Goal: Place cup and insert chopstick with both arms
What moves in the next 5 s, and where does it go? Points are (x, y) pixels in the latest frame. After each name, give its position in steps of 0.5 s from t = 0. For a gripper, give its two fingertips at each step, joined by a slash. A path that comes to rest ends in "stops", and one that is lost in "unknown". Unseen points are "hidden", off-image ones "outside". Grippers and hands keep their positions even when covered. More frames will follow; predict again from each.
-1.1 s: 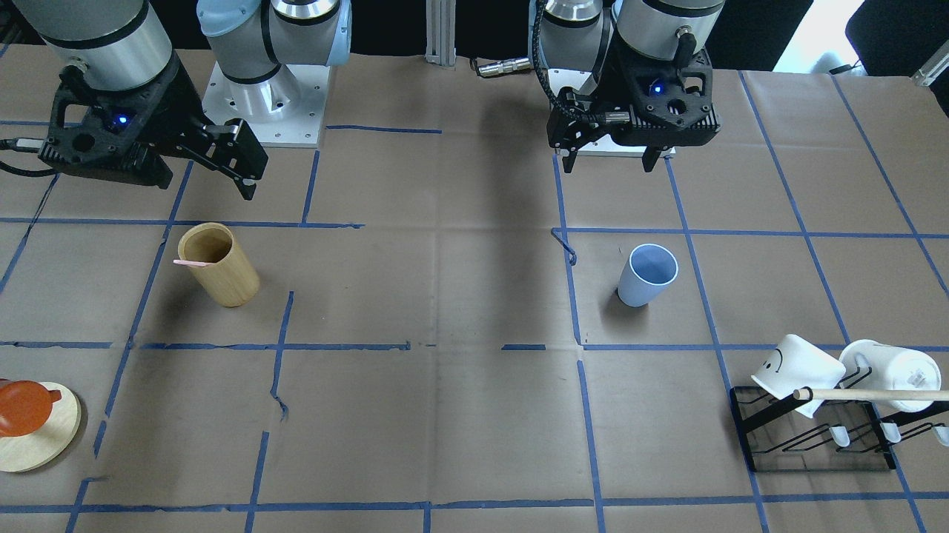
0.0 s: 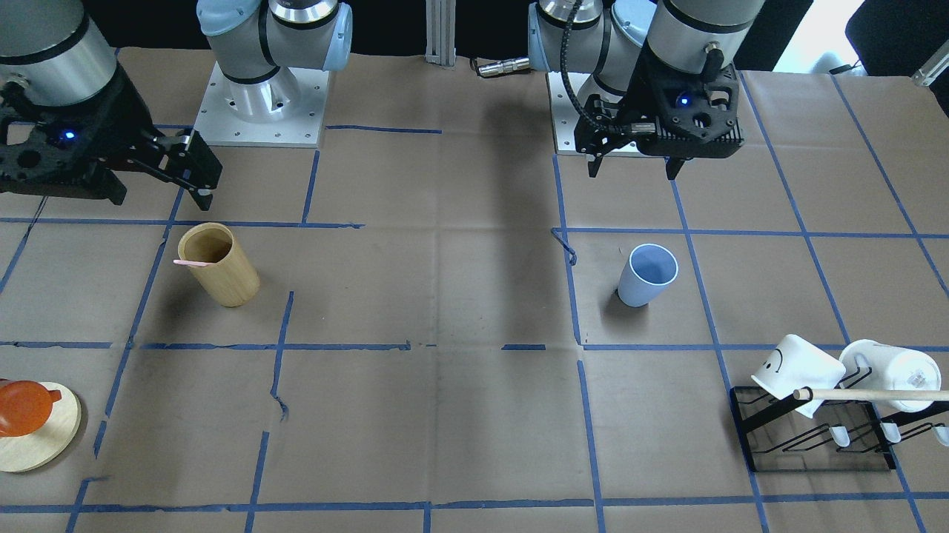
light blue cup: (647, 275) (647, 275) (647, 275) (625, 281) (579, 294) (533, 307) (482, 316) (431, 321) stops
pink chopstick: (203, 265) (203, 265) (203, 265) (204, 264) (205, 261) (207, 258) (195, 231) (177, 190) (210, 193) (246, 212) (280, 261)
robot's left gripper: (664, 175)/(594, 172) (674, 229)/(614, 227) (644, 267)/(594, 265) (631, 272)/(600, 271) (616, 276)/(613, 276) (558, 293)/(554, 293) (432, 322)/(428, 323) (411, 322)/(408, 323) (425, 315)/(394, 325) (479, 267)/(414, 281) (612, 192)/(539, 195)
robot's right gripper: (204, 205)/(124, 199) (169, 241)/(93, 238) (202, 273)/(134, 270) (219, 269)/(154, 267) (208, 272)/(168, 270) (186, 269)/(182, 269) (154, 241)/(149, 241) (139, 200)/(133, 199) (195, 200)/(189, 199) (196, 228)/(190, 228) (266, 294)/(260, 293)

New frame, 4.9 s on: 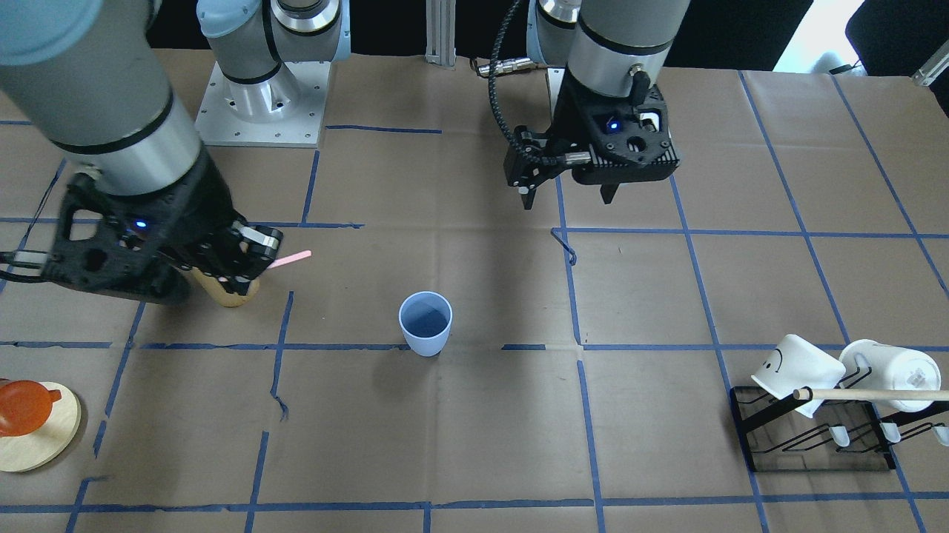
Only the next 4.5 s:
pink chopstick: (280, 261) hidden hidden hidden hidden hidden (417, 335) stops
robot's left gripper: (594, 203)/(523, 208) (645, 187)/(573, 183) (659, 179)/(587, 175) stops
robot's right gripper: (242, 283)/(236, 282) (378, 329)/(373, 328) (404, 351)/(399, 350) (403, 359)/(399, 358) (407, 356)/(397, 354) (411, 350)/(353, 337) (316, 275)/(237, 258) (240, 200)/(157, 188) (246, 198)/(167, 188) (258, 201)/(181, 193)

